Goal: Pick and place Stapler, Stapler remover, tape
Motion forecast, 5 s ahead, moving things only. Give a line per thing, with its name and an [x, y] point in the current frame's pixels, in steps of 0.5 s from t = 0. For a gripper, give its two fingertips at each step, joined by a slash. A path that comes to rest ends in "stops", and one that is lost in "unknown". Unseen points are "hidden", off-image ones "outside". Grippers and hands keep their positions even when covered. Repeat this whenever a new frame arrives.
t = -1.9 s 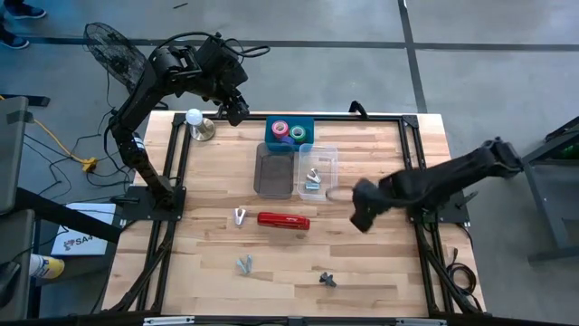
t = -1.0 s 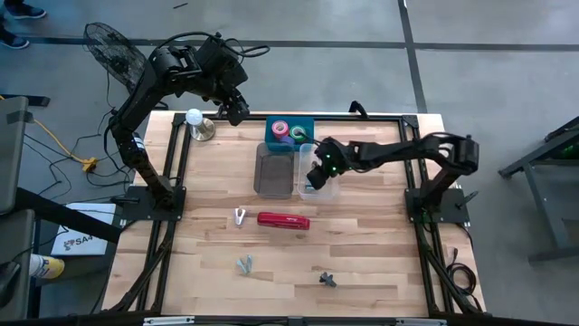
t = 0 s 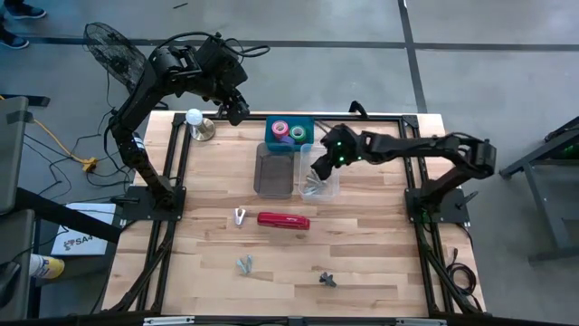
robot's left gripper: [240, 94]/[247, 106] [242, 97]/[249, 109] [242, 97]/[249, 109] [241, 96]/[248, 107] [240, 98]/[248, 109] [225, 130]/[233, 140] [214, 170]/[225, 175] [230, 191]/[241, 194] [231, 199]/[246, 204] [230, 209]/[245, 214] [233, 214]/[248, 219]
robot's right gripper: [310, 167]/[317, 161] [325, 164]/[332, 156] [332, 169]/[338, 161] [339, 172]/[344, 163] [349, 176]/[354, 166] [353, 182]/[358, 171] stops

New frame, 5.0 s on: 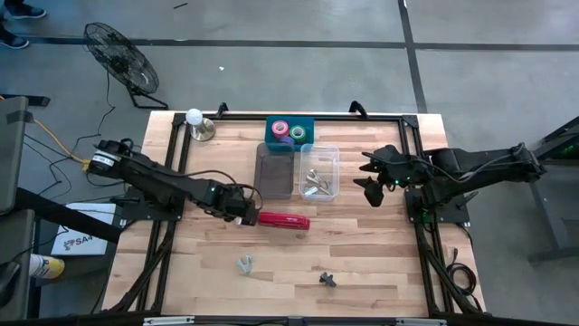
white staple remover: [240, 216] [240, 216] [239, 218] [239, 217] [240, 212] [242, 209] hidden hidden hidden hidden [306, 189]
robot's left gripper: [233, 214]/[248, 219] [233, 215]/[249, 219] [238, 211]/[248, 215] [238, 215]/[243, 216] [241, 214]/[246, 216] [271, 196]/[274, 200] [290, 171]/[293, 175] [308, 169]/[310, 173] [317, 175]/[318, 179] [315, 180]/[316, 185] [314, 176]/[318, 189]

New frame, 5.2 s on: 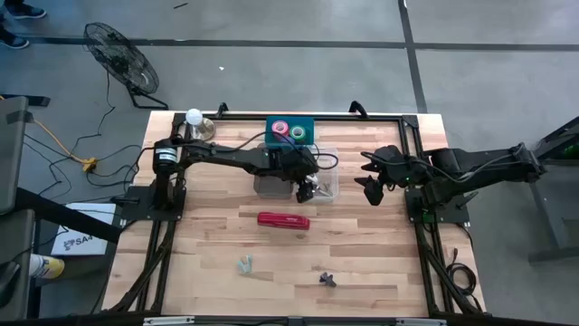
dark grey staple remover: [327, 280] [327, 280] [327, 280] [327, 280] [327, 280] [327, 280] [327, 280] [327, 279] [325, 271] [322, 245] [322, 215]
robot's left gripper: [313, 172]/[316, 186] [294, 167]/[298, 182] [268, 162]/[274, 177] [248, 175]/[252, 192] [245, 189]/[247, 208] stops
robot's right gripper: [354, 179]/[361, 168] [354, 184]/[360, 174] [350, 205]/[355, 194] [339, 259]/[343, 248] [339, 297]/[342, 285] [329, 290]/[333, 278] [325, 284]/[328, 272] [326, 279]/[327, 276] [324, 278]/[325, 276] [321, 250]/[321, 248] [325, 223]/[326, 220]

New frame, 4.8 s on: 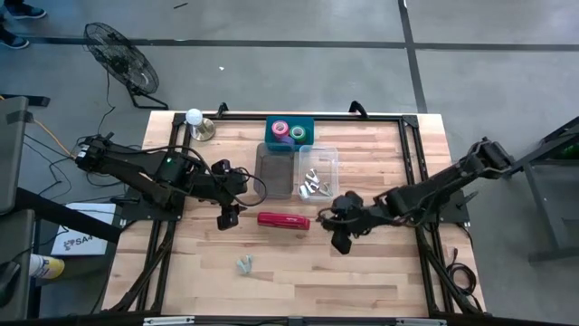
dark grey staple remover: [324, 222] [320, 204] [321, 171] [325, 158] [324, 163] [328, 168] stops
robot's left gripper: [244, 189]/[247, 207] [245, 188]/[249, 206] [245, 185]/[251, 202] [245, 183]/[252, 198] [244, 185]/[252, 200] [244, 185]/[252, 200] [241, 186]/[249, 200] [226, 194]/[234, 208] [238, 229]/[229, 245] [247, 248]/[233, 258] [253, 258]/[238, 265]
robot's right gripper: [324, 228]/[325, 226] [323, 211]/[324, 209] [326, 180]/[326, 177] [326, 165]/[326, 162] [324, 167]/[324, 164] [324, 171]/[326, 163] [325, 164]/[328, 156] [334, 166]/[338, 158] [339, 191]/[341, 183] [339, 204]/[342, 196] [341, 212]/[344, 204]

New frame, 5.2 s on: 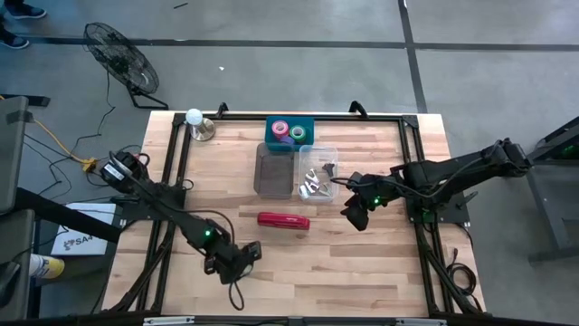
light blue staple remover: [244, 265] hidden hidden hidden hidden hidden hidden hidden hidden [324, 187] [326, 182]
robot's left gripper: [253, 264]/[237, 268] [256, 264]/[242, 268] [256, 261]/[243, 266] [250, 260]/[244, 262] [249, 259]/[244, 262] [250, 257]/[246, 259] [263, 248]/[259, 251] [293, 229]/[292, 234] [313, 192]/[315, 198] [320, 179]/[323, 185] [324, 174]/[327, 180]
robot's right gripper: [341, 213]/[345, 206] [341, 212]/[344, 205] [340, 211]/[344, 204] [340, 211]/[344, 204] [340, 211]/[344, 204] [340, 211]/[344, 204] [341, 213]/[344, 205] [343, 217]/[343, 208] [324, 205]/[324, 194] [323, 196]/[324, 185] [318, 195]/[318, 183]

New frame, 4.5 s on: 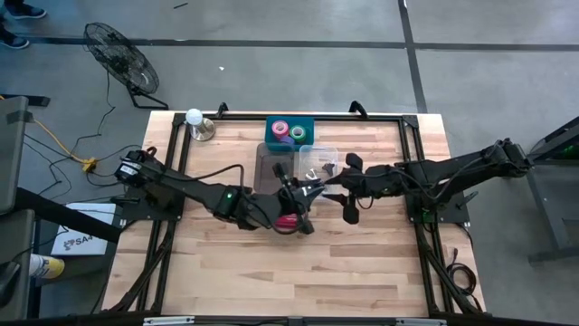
light blue staple remover: [324, 187] [326, 182] [328, 177] [328, 177] [328, 177] [329, 176] [329, 177] [329, 178] [326, 175] [325, 168] [327, 162]
robot's left gripper: [320, 179]/[323, 185] [324, 174]/[327, 180] [326, 171]/[330, 177] [326, 169]/[329, 175] [326, 170]/[330, 176] [326, 172]/[330, 178] [327, 172]/[330, 178] [328, 174]/[331, 180] [325, 168]/[334, 185] [299, 152]/[312, 170] [261, 128]/[276, 145]
robot's right gripper: [323, 196]/[324, 185] [318, 195]/[318, 183] [324, 192]/[322, 176] [321, 188]/[319, 172] [317, 186]/[317, 170] [319, 189]/[317, 172] [320, 189]/[318, 173] [320, 185]/[319, 178] [319, 181]/[318, 174] [319, 169]/[320, 164] [321, 167]/[323, 162]

